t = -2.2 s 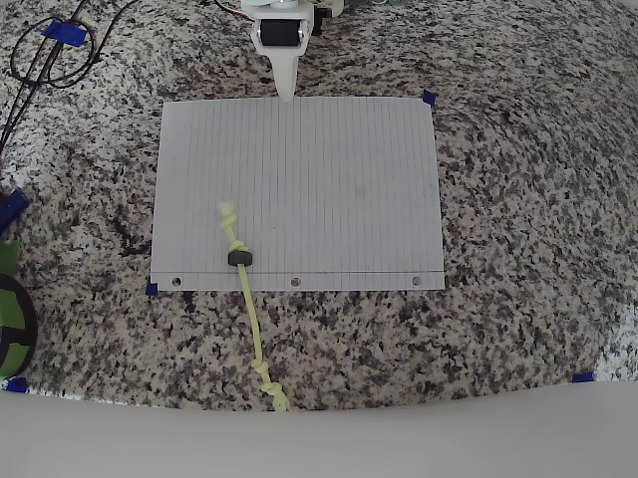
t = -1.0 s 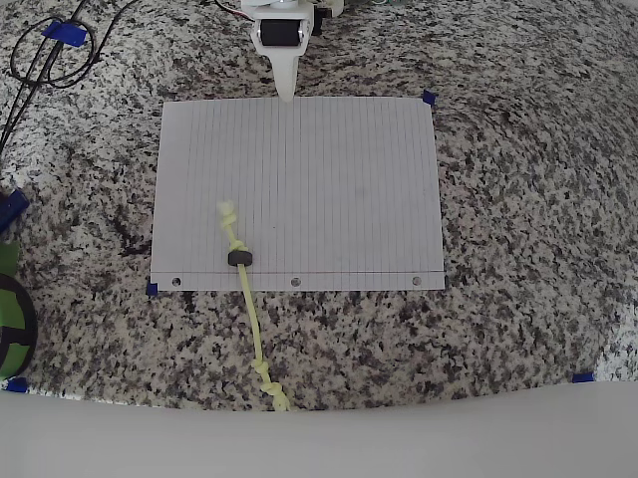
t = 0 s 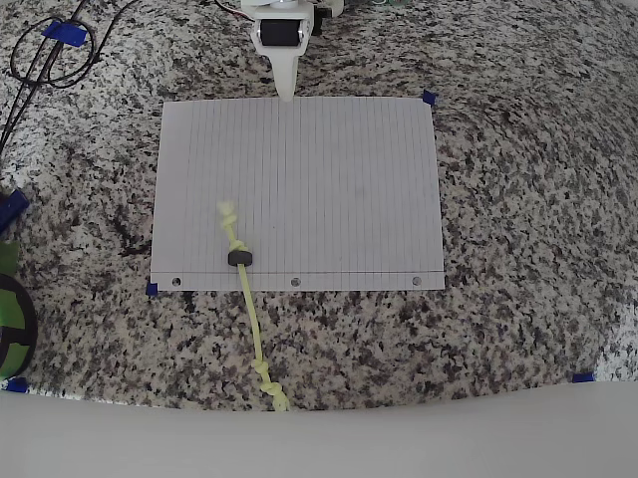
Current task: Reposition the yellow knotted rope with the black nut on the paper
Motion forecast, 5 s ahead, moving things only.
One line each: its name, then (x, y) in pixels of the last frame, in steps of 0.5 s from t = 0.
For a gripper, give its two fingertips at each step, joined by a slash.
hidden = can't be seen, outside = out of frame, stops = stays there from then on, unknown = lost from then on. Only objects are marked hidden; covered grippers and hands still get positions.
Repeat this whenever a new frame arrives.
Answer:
yellow knotted rope with black nut: (250, 304) (250, 304) (250, 304) (250, 304) (250, 304) (255, 309) (256, 310) (255, 309) (256, 309) (253, 310) (203, 246)
white gripper with green tape: (286, 101)/(287, 99) (276, 102)/(273, 98) (263, 112)/(260, 108) (237, 159)/(248, 157) (210, 205)/(235, 207) (202, 218)/(238, 220) (203, 224)/(246, 226) (210, 229)/(250, 230) (213, 232)/(232, 232) (209, 231)/(223, 235) (179, 180)/(192, 182)

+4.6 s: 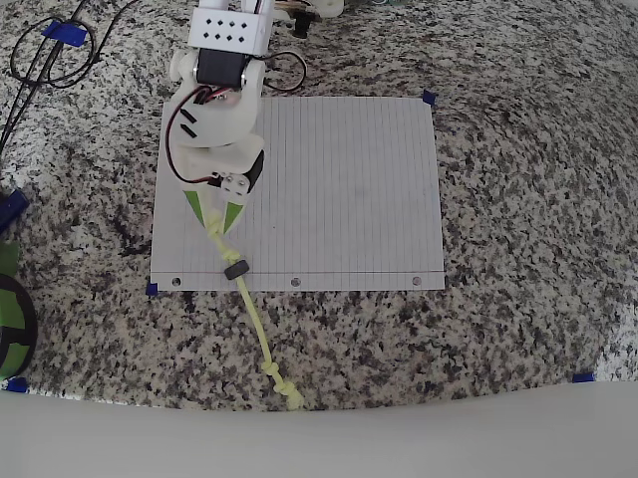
yellow knotted rope with black nut: (252, 310) (190, 229) (148, 164) (182, 155) (217, 146) (249, 152) (278, 168) (295, 178) stops
white gripper with green tape: (207, 231)/(221, 236) (172, 167)/(184, 168) (155, 116)/(166, 113) (210, 116)/(223, 112) (264, 117)/(279, 110) (303, 120)/(320, 111) (330, 124)/(349, 113) (335, 126)/(351, 114) (299, 131)/(306, 121) (257, 154)/(256, 147) (231, 184)/(226, 171)

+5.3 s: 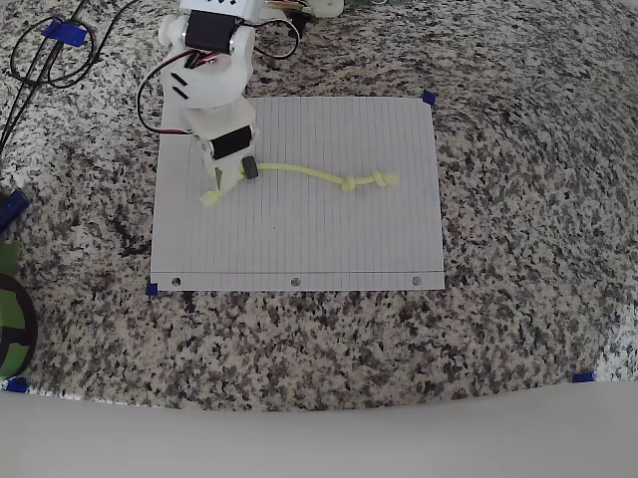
yellow knotted rope with black nut: (295, 178) (298, 177) (302, 176) (305, 176) (287, 178) (238, 171) (116, 130) (127, 119) (196, 130) (251, 133) (274, 133)
white gripper with green tape: (224, 194)/(218, 179) (223, 197)/(217, 182) (229, 193)/(222, 180) (235, 188)/(229, 178) (213, 183)/(205, 173) (170, 164)/(164, 158) (90, 102)/(104, 111) (104, 100)/(118, 106) (210, 118)/(220, 118) (297, 122)/(303, 117) (330, 119)/(334, 112)

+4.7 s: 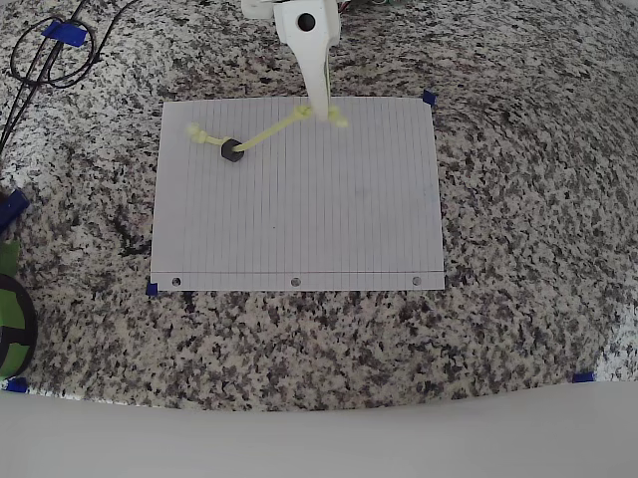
yellow knotted rope with black nut: (265, 131) (280, 135) (294, 138) (300, 139) (300, 139) (300, 139) (299, 138) (292, 132) stops
white gripper with green tape: (322, 121)/(325, 115) (335, 117)/(340, 111) (349, 114)/(356, 107) (310, 101)/(317, 98) (257, 94)/(262, 93) (236, 104)/(239, 102) (217, 116)/(219, 112) (209, 131)/(211, 126) (235, 118)/(236, 114) (286, 106)/(284, 102) (311, 117)/(307, 114)

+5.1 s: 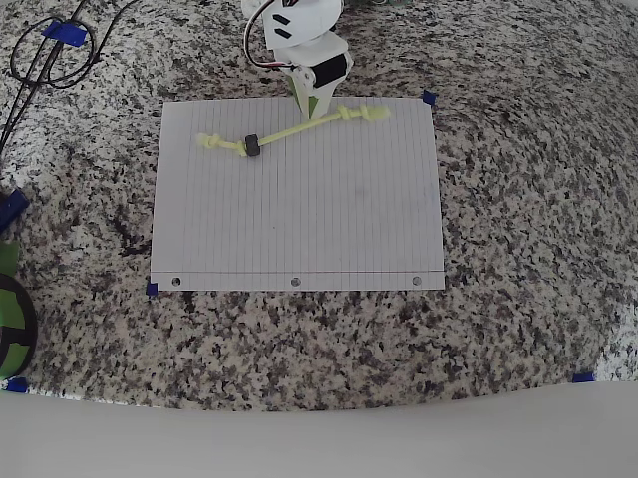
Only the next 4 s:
white gripper with green tape: (312, 121)/(308, 117) (313, 125)/(309, 122) (295, 118)/(295, 115) (286, 104)/(287, 101) (278, 98)/(279, 96) (284, 98)/(285, 96) stops

